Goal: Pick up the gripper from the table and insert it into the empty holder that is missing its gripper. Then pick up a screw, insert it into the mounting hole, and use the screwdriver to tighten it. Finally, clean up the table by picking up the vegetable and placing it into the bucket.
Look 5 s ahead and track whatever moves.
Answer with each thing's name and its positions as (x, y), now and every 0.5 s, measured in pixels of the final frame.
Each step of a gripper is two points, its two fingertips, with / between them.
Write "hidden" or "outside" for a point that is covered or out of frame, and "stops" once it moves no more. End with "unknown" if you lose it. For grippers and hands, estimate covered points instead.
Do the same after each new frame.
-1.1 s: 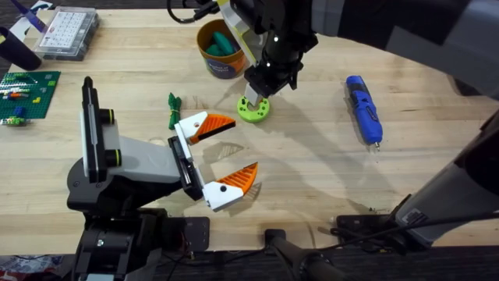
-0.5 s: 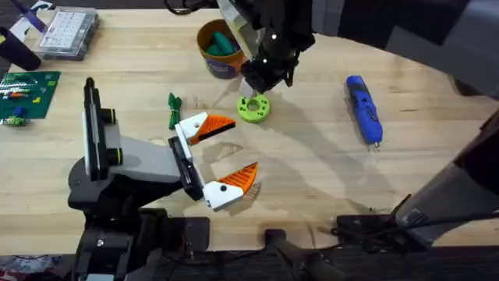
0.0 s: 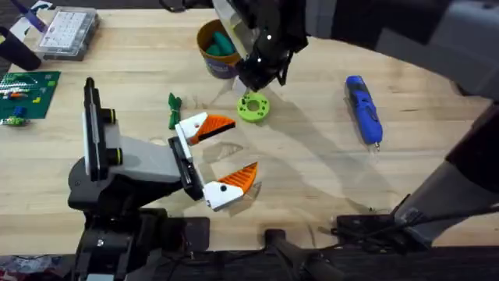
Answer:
robot's right gripper: (247, 92)/(254, 86) (240, 96)/(247, 90) (236, 94)/(243, 87) (237, 99)/(244, 93) (239, 105)/(245, 99) (239, 105)/(246, 99) (238, 105)/(245, 99) (239, 106)/(246, 100) (239, 106)/(246, 100) (239, 106)/(246, 101) (243, 104)/(243, 104)

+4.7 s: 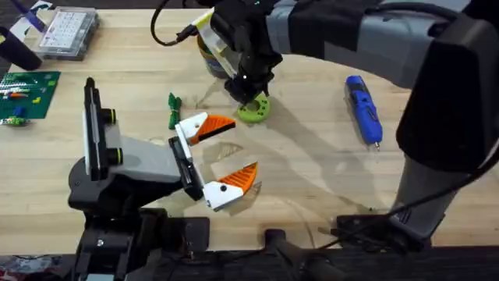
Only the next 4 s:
robot's right gripper: (241, 105)/(244, 102) (243, 104)/(243, 104) (242, 102)/(242, 102) (253, 85)/(253, 85) (267, 51)/(267, 51) (277, 47)/(277, 47) (241, 60)/(241, 60) (201, 88)/(201, 88) (201, 108)/(201, 108)

